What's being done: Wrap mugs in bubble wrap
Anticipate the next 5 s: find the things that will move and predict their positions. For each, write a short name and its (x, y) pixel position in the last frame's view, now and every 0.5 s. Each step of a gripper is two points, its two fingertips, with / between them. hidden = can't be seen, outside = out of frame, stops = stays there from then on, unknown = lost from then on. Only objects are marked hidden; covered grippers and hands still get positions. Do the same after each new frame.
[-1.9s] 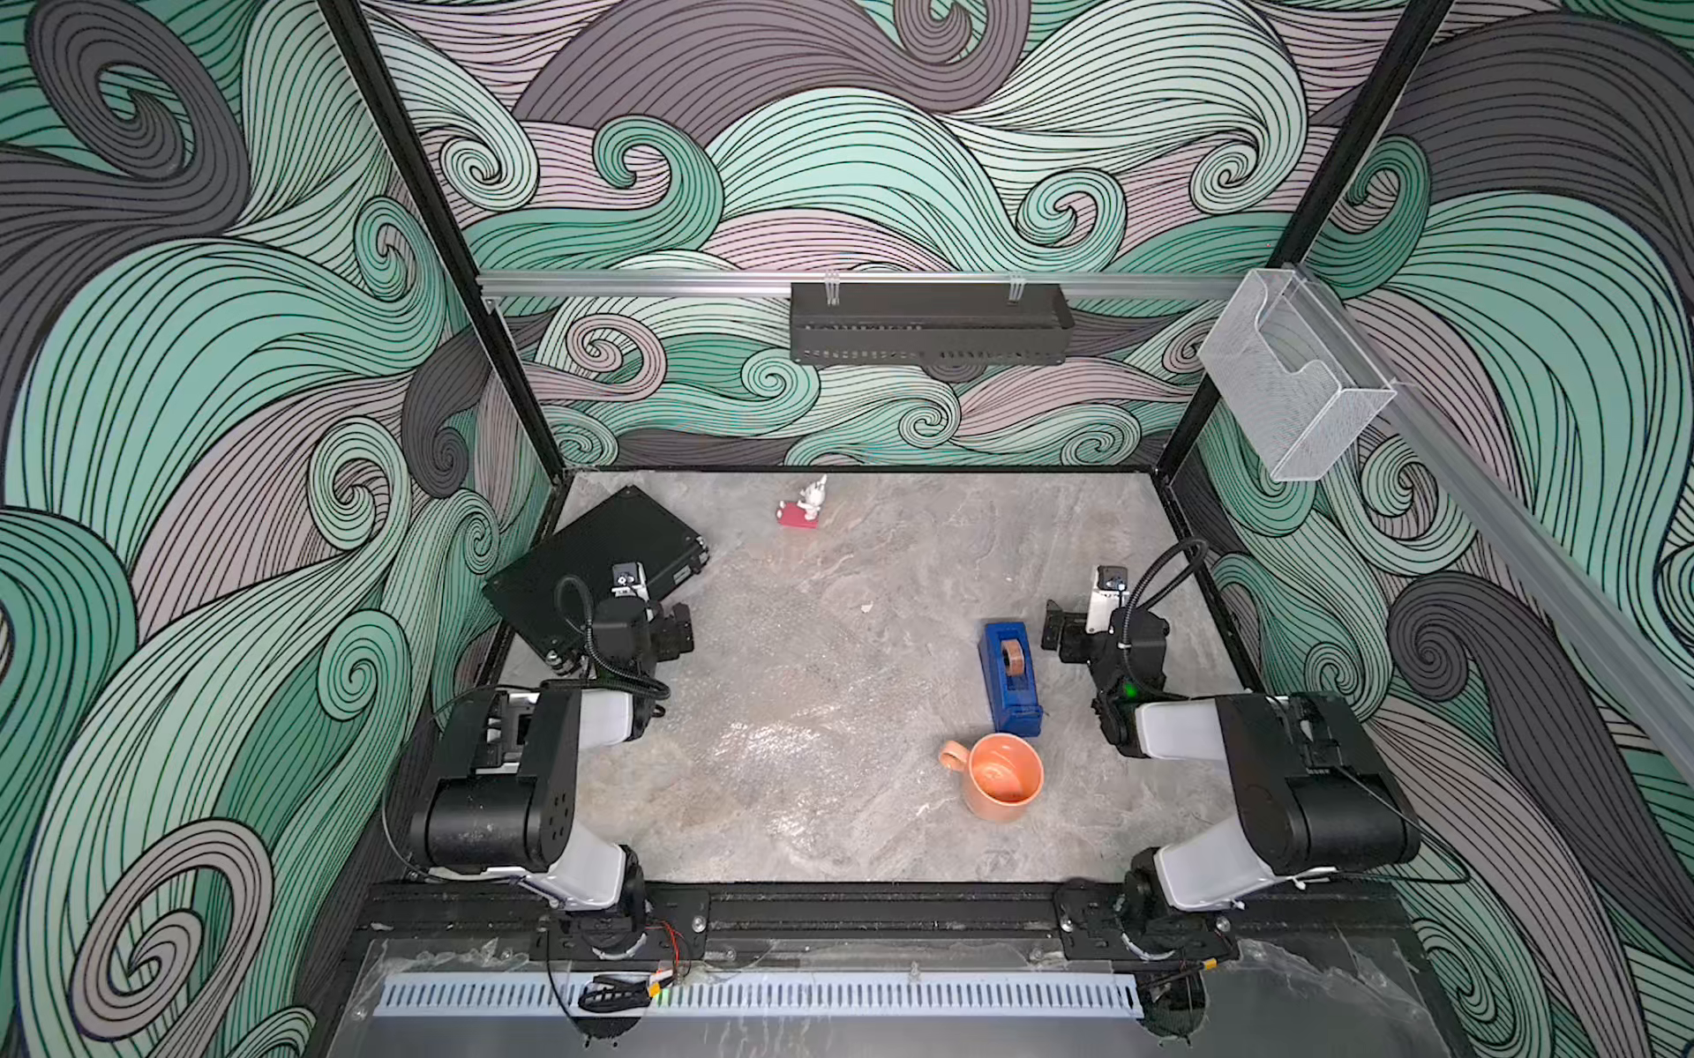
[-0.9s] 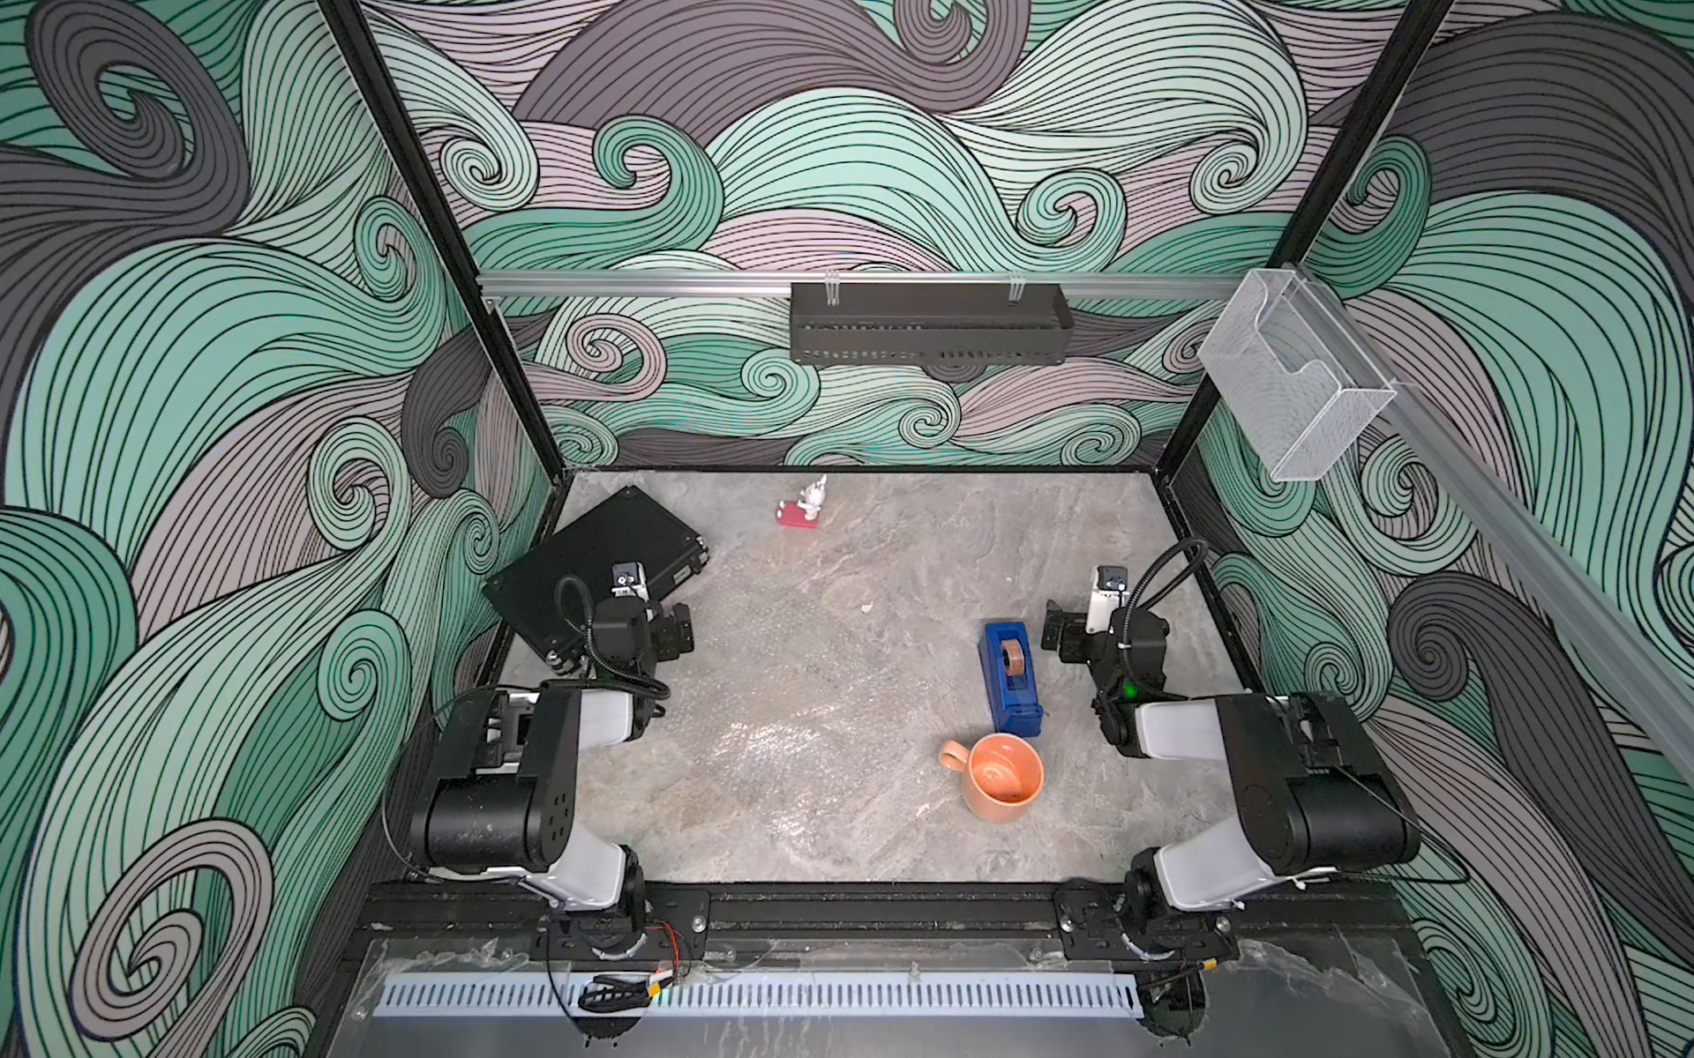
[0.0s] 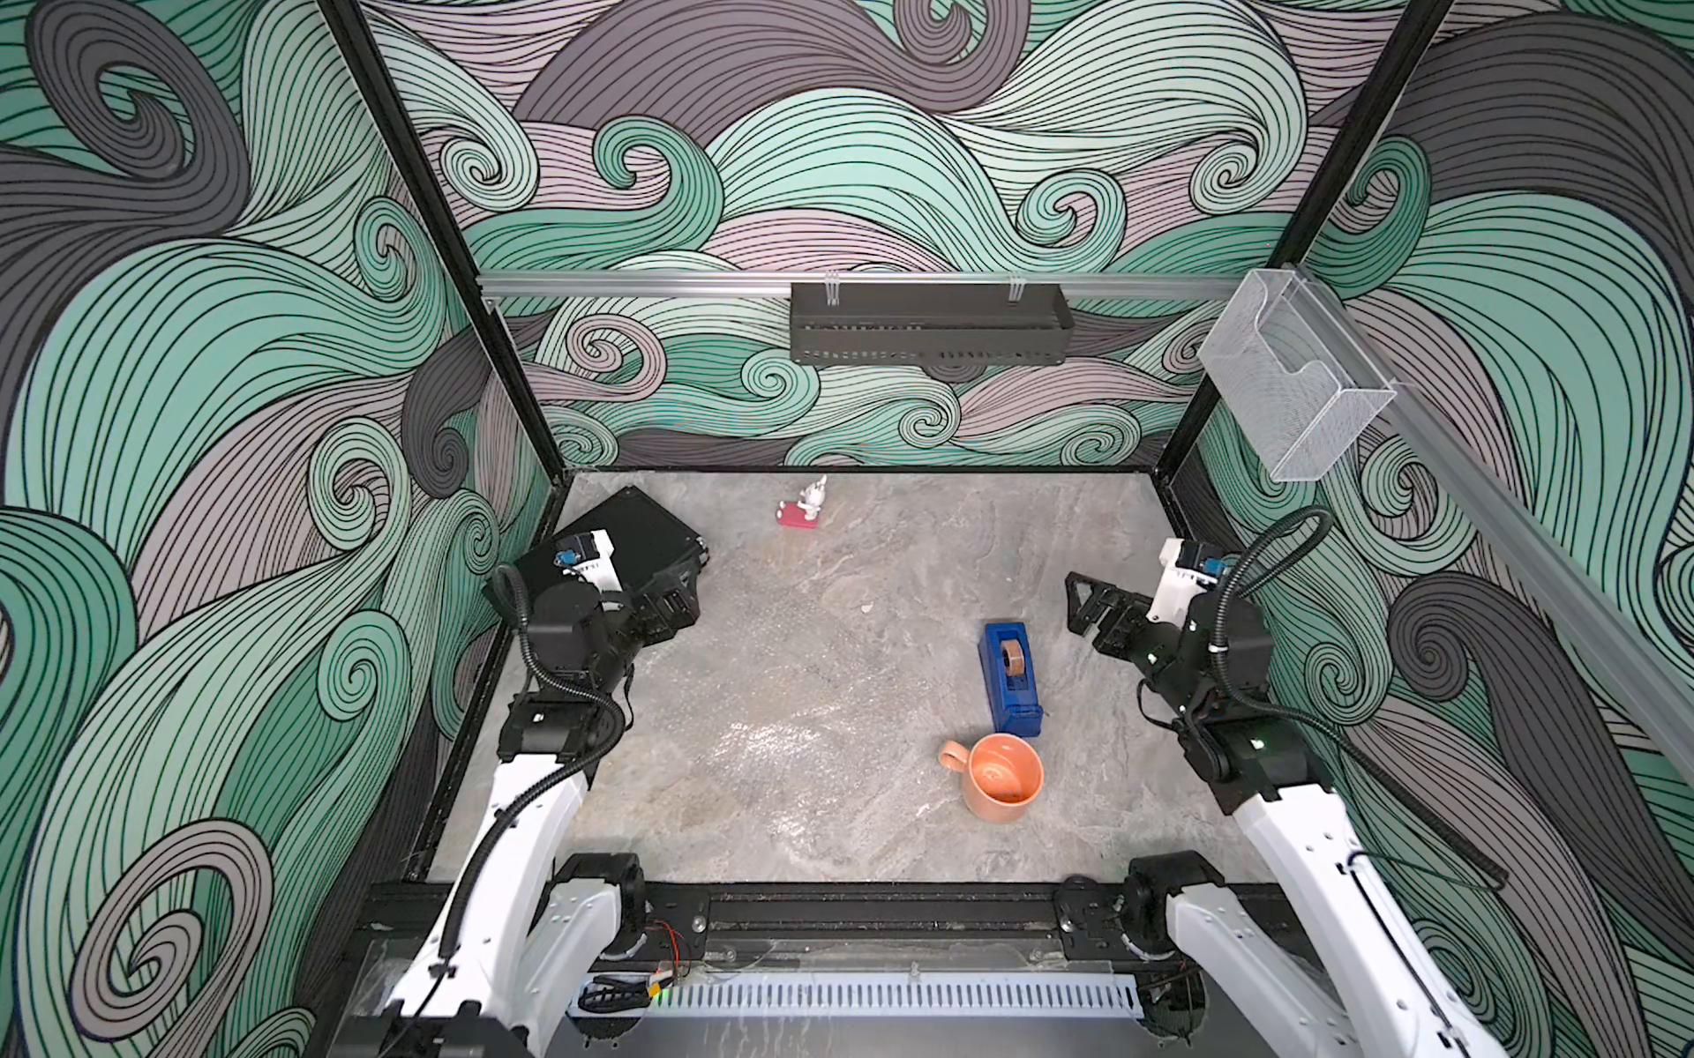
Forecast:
orange mug: (998, 775) (998, 775) (998, 775) (998, 775) (999, 777) (991, 762) (918, 718) (824, 688) (774, 678) stops
robot's left gripper: (633, 587)/(691, 566) (667, 667)/(711, 651) (697, 711)/(730, 672) (713, 730)/(742, 687) (702, 737)/(736, 692) (675, 737)/(716, 688) (620, 744)/(667, 684) (600, 747)/(651, 685) stops
robot's right gripper: (1068, 576)/(1128, 596) (1028, 706)/(1075, 725) (981, 773)/(1022, 768) (966, 793)/(995, 779) (974, 794)/(988, 786) (981, 774)/(983, 773) (905, 718)/(907, 717) (798, 686)/(800, 684) (751, 680)/(753, 678) (746, 685)/(747, 683) (730, 687)/(757, 666)

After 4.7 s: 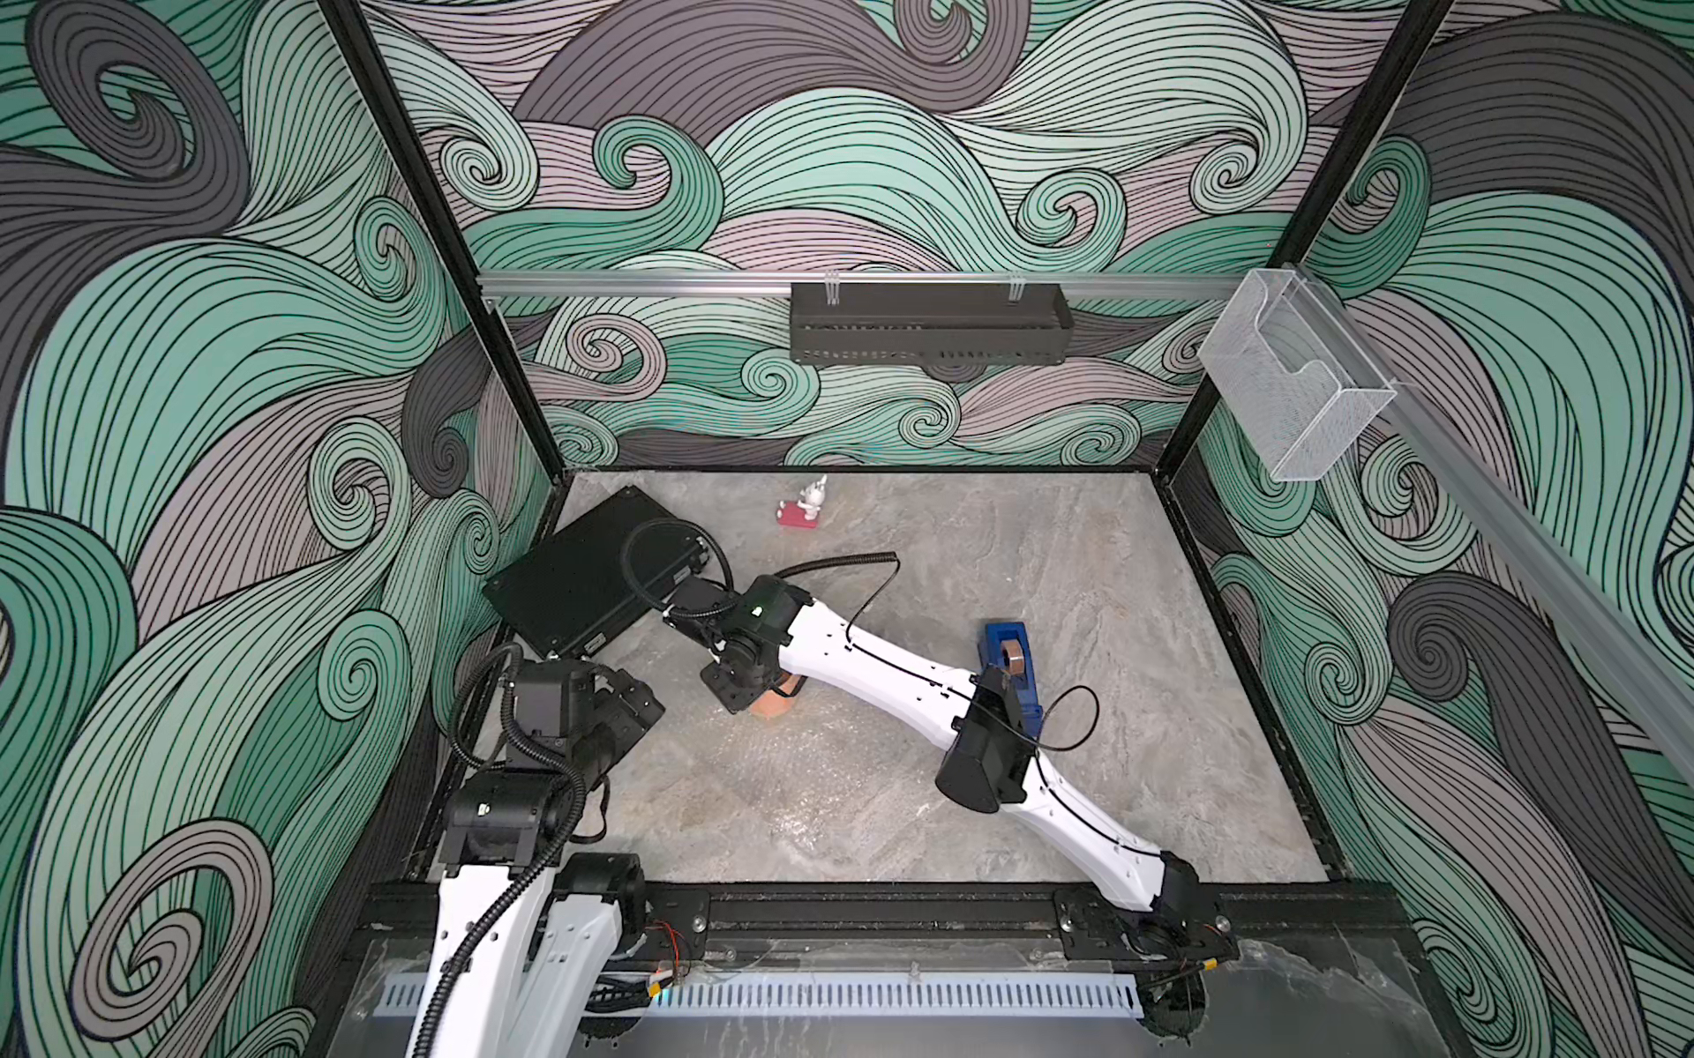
robot's left gripper: (590, 748)/(645, 689) (584, 753)/(641, 692) (589, 750)/(642, 688) (619, 756)/(666, 694) (620, 750)/(665, 689) (607, 743)/(653, 682) (617, 719)/(658, 669) (618, 696)/(656, 650) (637, 675)/(657, 645) (653, 658)/(658, 650) (657, 650)/(658, 648)
robot's right gripper: (740, 688)/(751, 678) (733, 672)/(768, 645) (882, 683)/(918, 666) (901, 693)/(938, 685) (907, 698)/(934, 694) (929, 692)/(930, 692) (934, 690)/(962, 684) (878, 701)/(922, 673) stops

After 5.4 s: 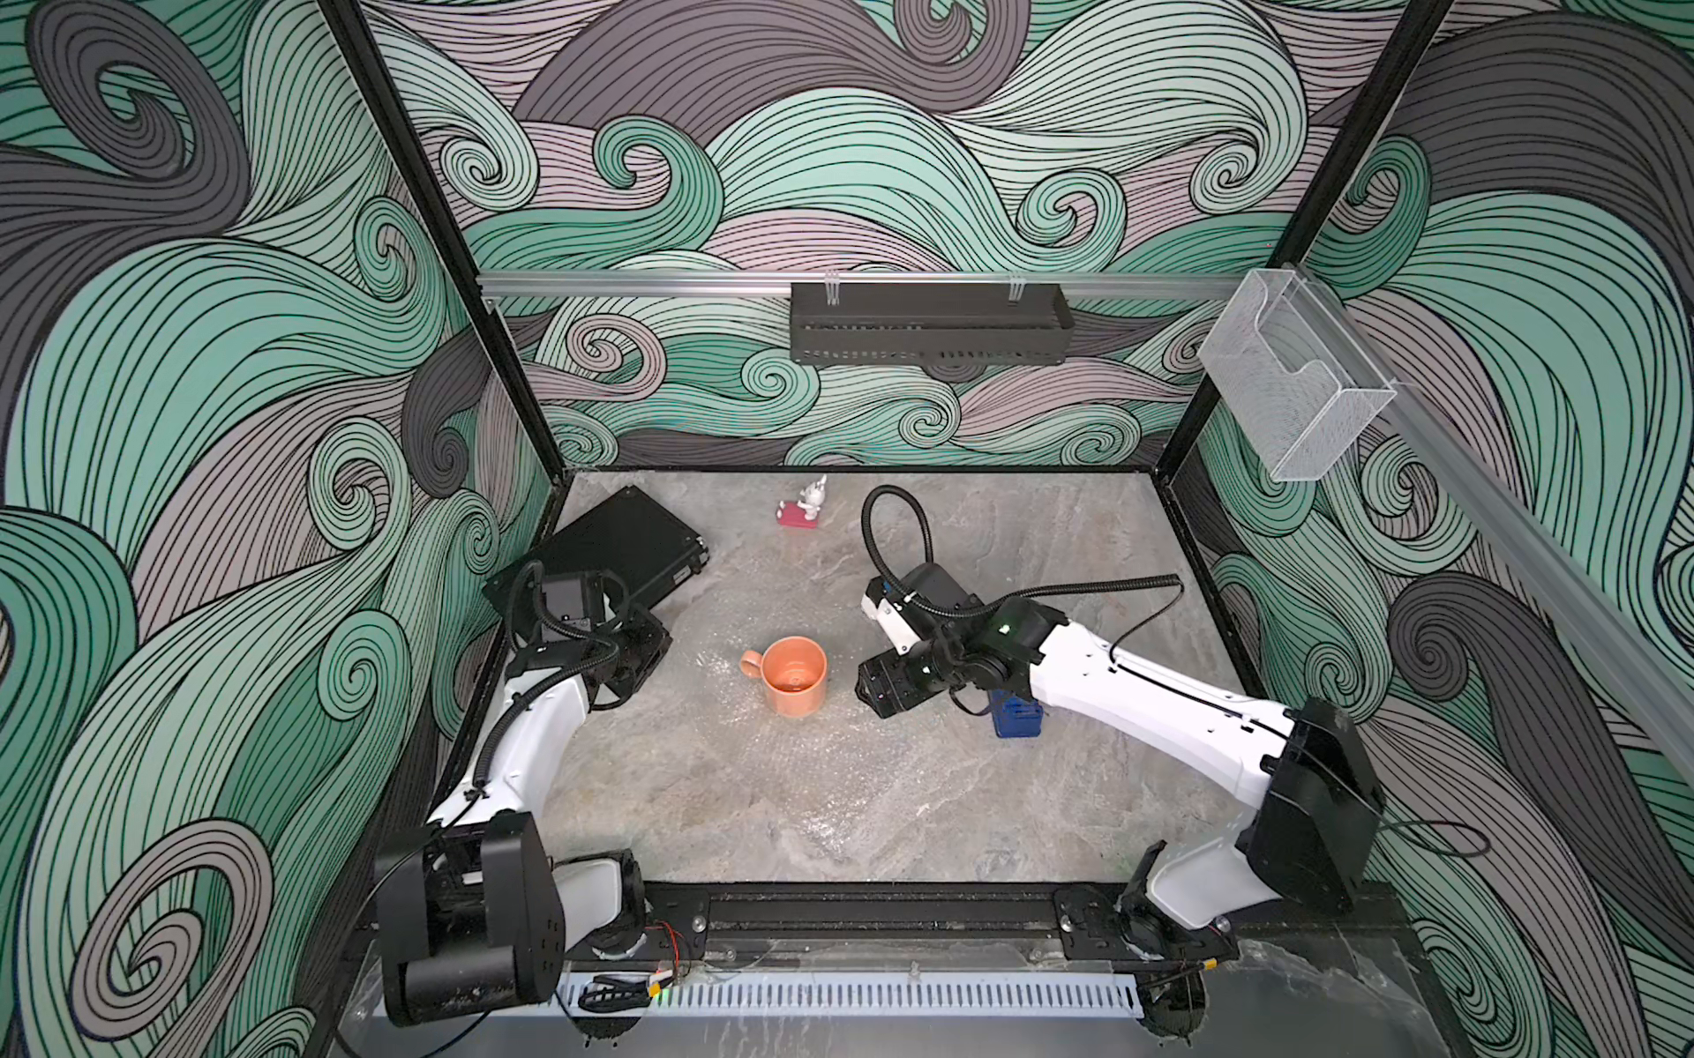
robot's left gripper: (669, 641)/(671, 639) (700, 642)/(701, 640) (716, 634)/(717, 632) (728, 638)/(730, 636) (752, 642)/(753, 640) (778, 642)/(779, 640) (781, 656)/(782, 655) (785, 653)/(787, 652) (791, 656)/(792, 655) (731, 657)/(771, 637) (729, 659)/(776, 643)
robot's right gripper: (859, 693)/(904, 670) (811, 663)/(849, 644) (817, 661)/(830, 656) (824, 662)/(831, 661) (804, 647)/(841, 640) (780, 614)/(810, 621) (773, 619)/(793, 632) (781, 643)/(801, 656) (784, 652)/(784, 653) (802, 660)/(802, 660) (806, 656)/(806, 656)

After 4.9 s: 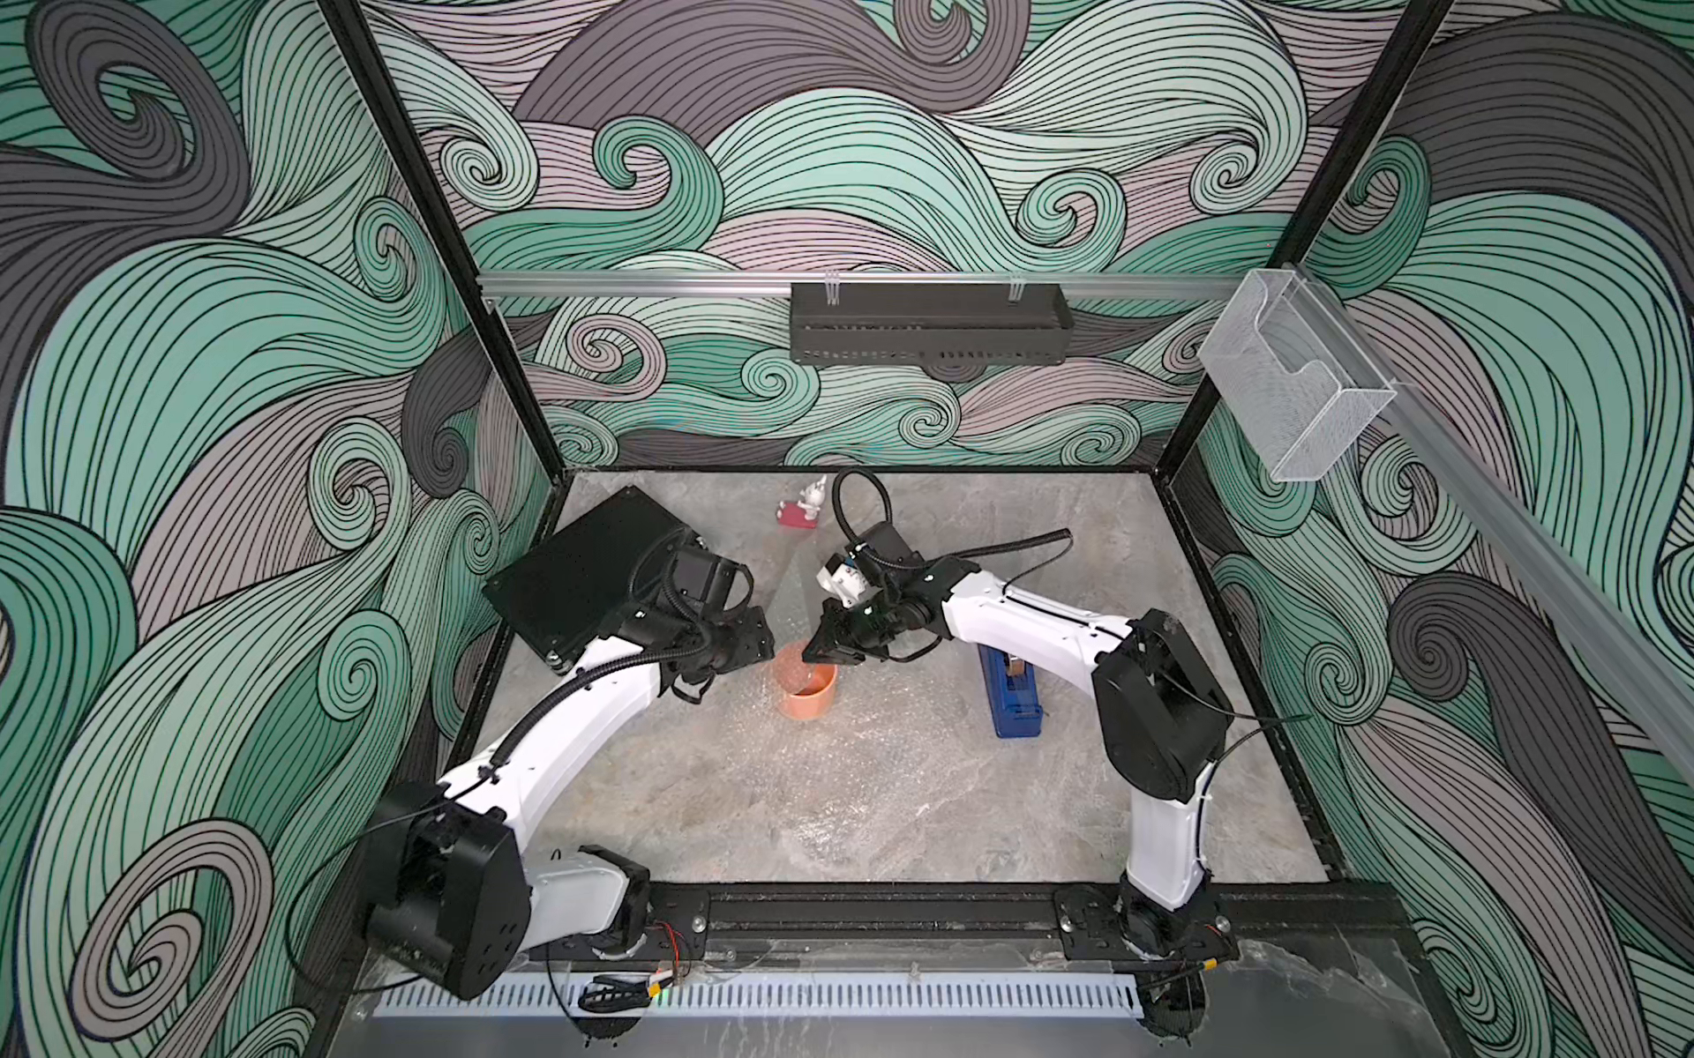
clear bubble wrap sheet: (850, 719) (852, 719) (852, 719) (852, 719) (852, 719) (852, 719) (851, 712) (848, 686) (844, 663) stops
robot's left gripper: (724, 655)/(771, 639) (739, 671)/(785, 657) (742, 676)/(787, 662) (743, 677)/(788, 663) (744, 679)/(788, 665) (744, 679)/(788, 665) (744, 679)/(788, 665) (744, 680)/(788, 666) (745, 683)/(788, 669) (745, 684)/(788, 671) (741, 671)/(789, 657)
robot's right gripper: (806, 657)/(806, 657) (808, 658)/(808, 658) (816, 663)/(834, 661) (850, 820)/(859, 789) (834, 862)/(833, 825) (824, 851)/(823, 826) (820, 816)/(820, 816) (817, 727)/(817, 727) (820, 660)/(820, 659) stops

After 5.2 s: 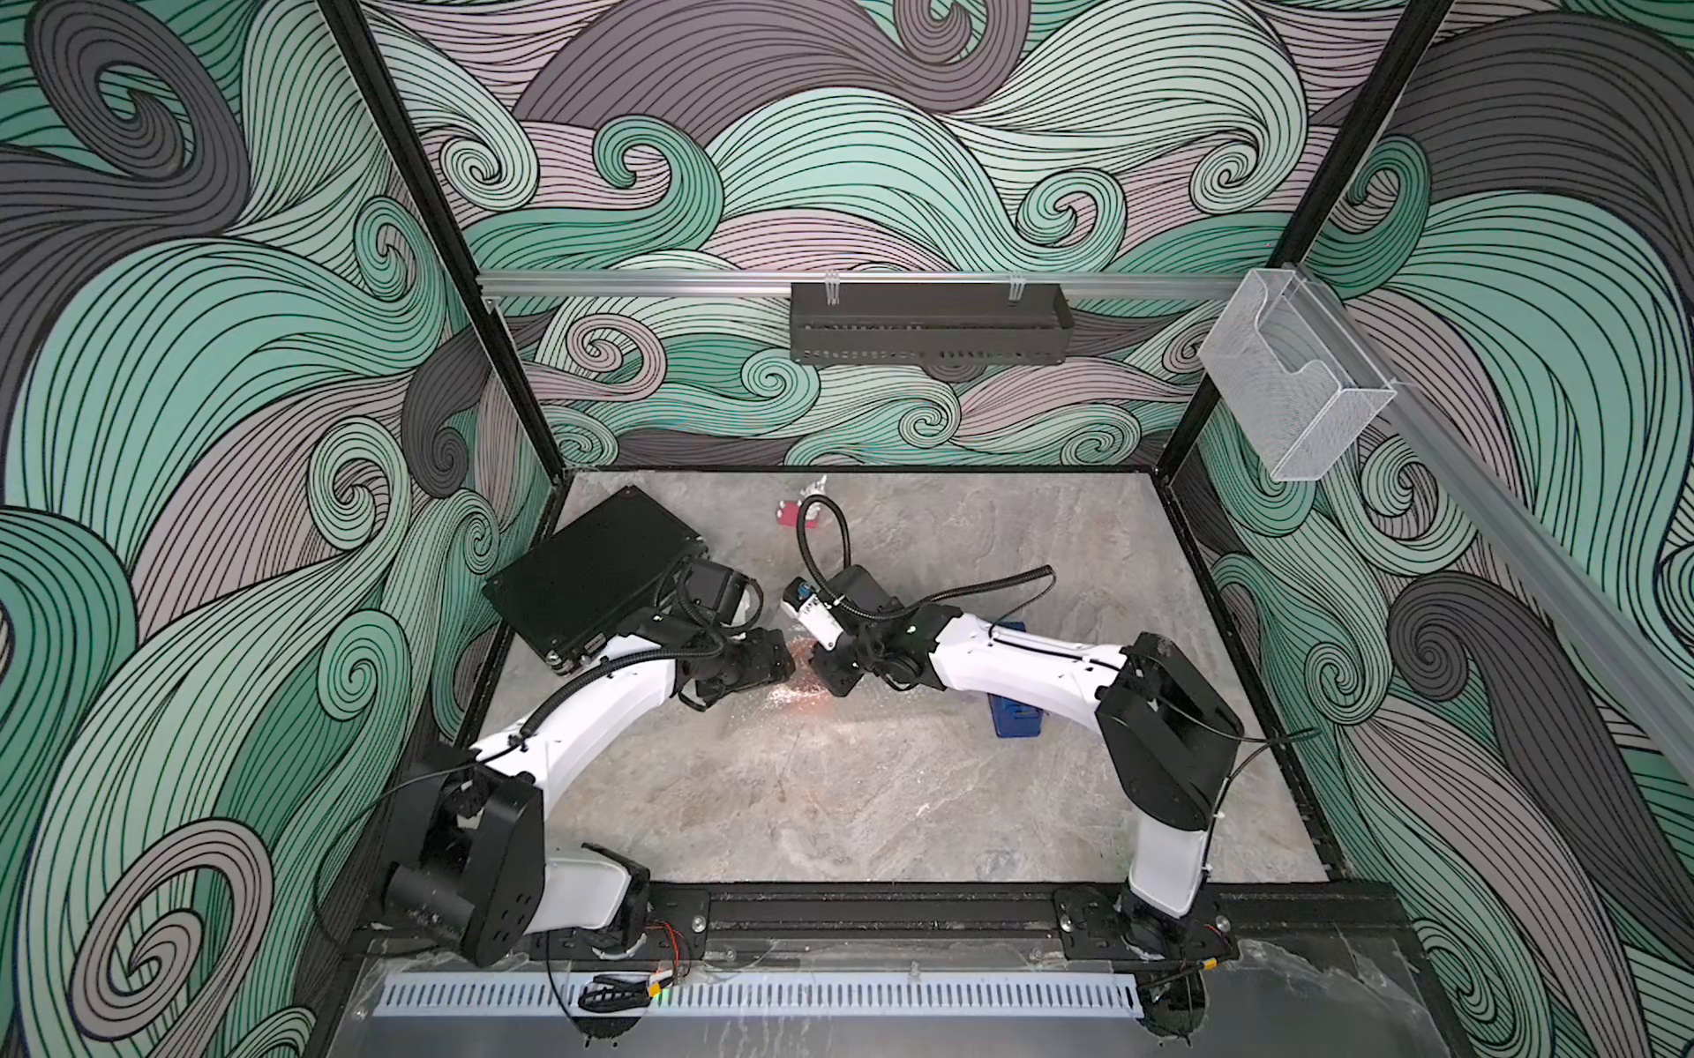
robot's right gripper: (816, 656)/(816, 656) (810, 662)/(818, 653) (878, 674)/(916, 661) (936, 704)/(978, 717) (927, 697)/(966, 713) (936, 684)/(945, 688) (890, 651)/(891, 651) (798, 678)/(798, 678) (799, 686)/(799, 686) (799, 691)/(800, 691) (795, 684)/(809, 678)

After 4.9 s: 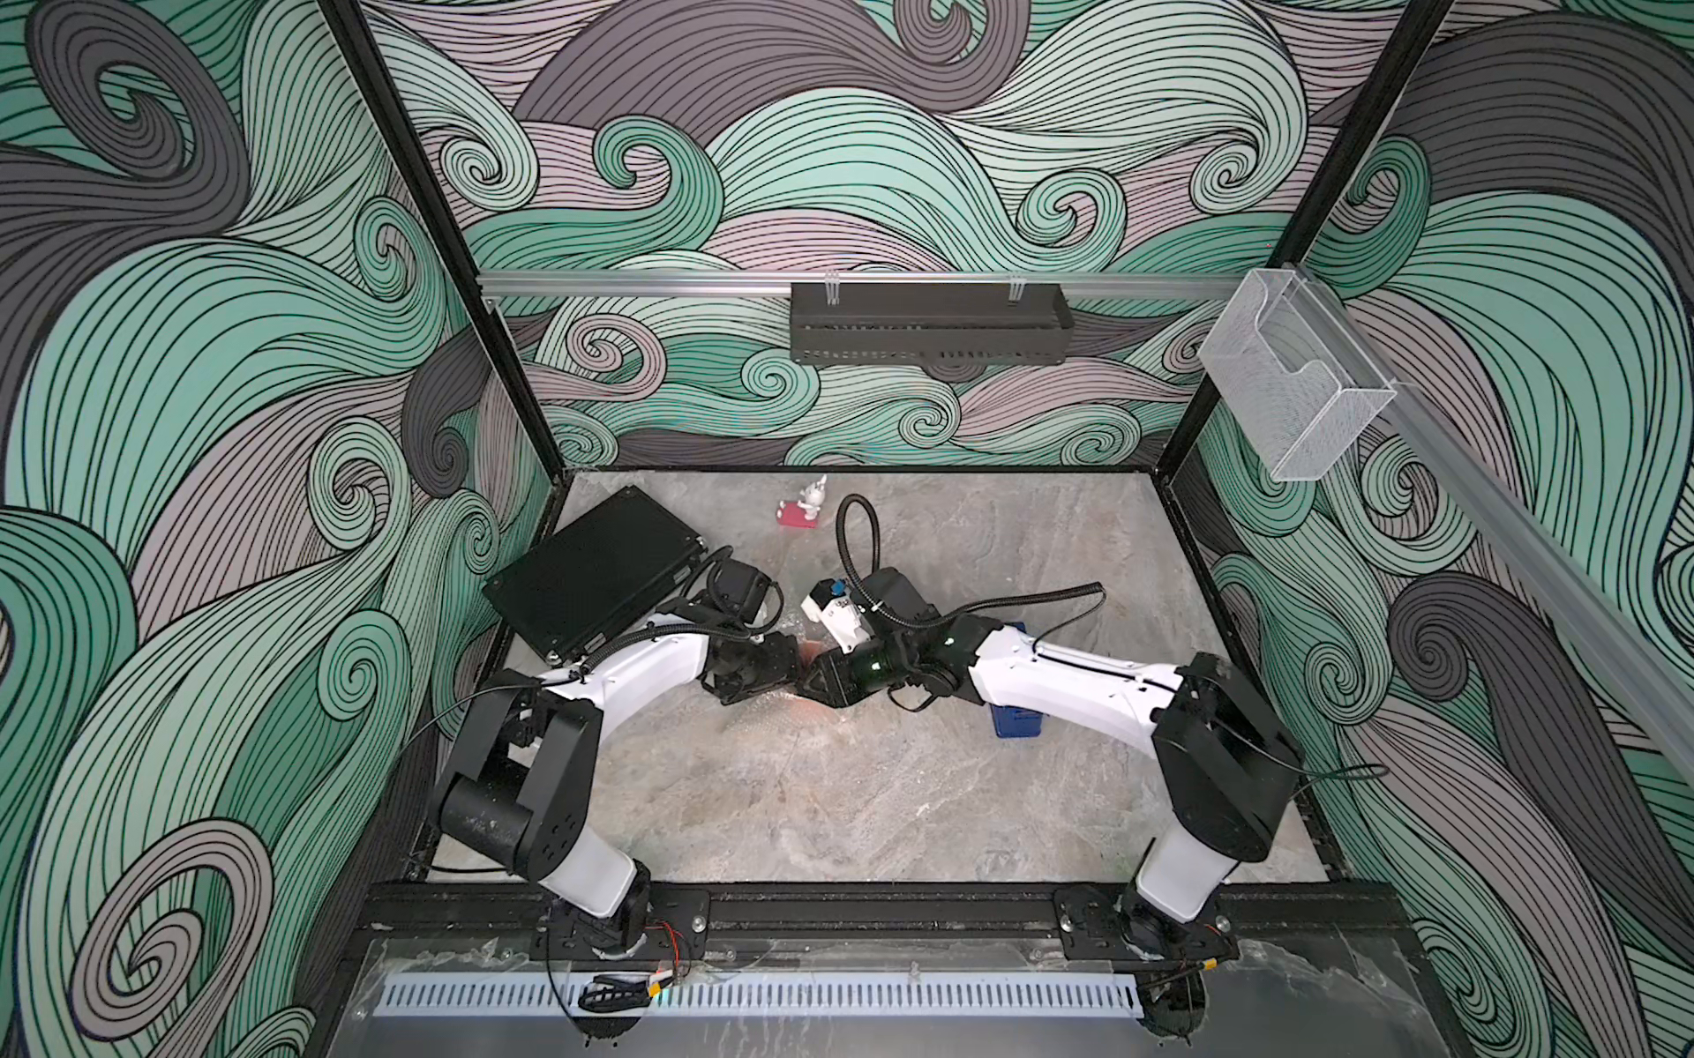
robot's right gripper: (796, 689)/(809, 684) (833, 657)/(849, 653) (831, 679)/(836, 678) (831, 681)/(831, 681) (829, 684)/(833, 683) (812, 681)/(815, 680) (808, 680)/(811, 679) (805, 679)/(811, 678) (817, 599)/(842, 596) (809, 542)/(830, 545) (793, 544)/(813, 550)

